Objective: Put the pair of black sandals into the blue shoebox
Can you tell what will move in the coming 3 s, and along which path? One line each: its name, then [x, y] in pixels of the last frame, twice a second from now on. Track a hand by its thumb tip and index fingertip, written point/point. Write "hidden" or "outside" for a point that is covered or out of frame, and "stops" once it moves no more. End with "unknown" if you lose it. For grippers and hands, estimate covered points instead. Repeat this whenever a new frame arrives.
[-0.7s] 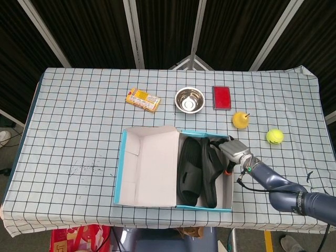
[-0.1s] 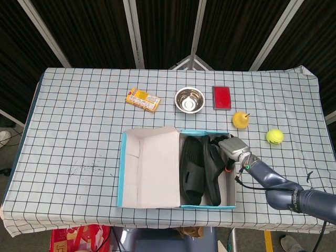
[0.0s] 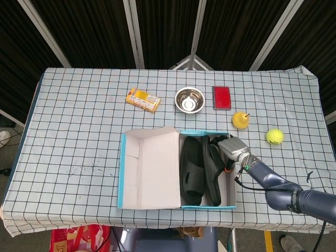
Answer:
black sandal: [192, 171] [194, 170] [197, 169] stops
black sandal: [213, 169] [216, 169] [218, 168] stops
right robot hand: [225, 170]/[210, 143] [228, 170]/[215, 143] [232, 170]/[219, 143] [236, 168]/[224, 141] [239, 159]/[230, 127] [272, 180]/[275, 140] [292, 197]/[298, 160]

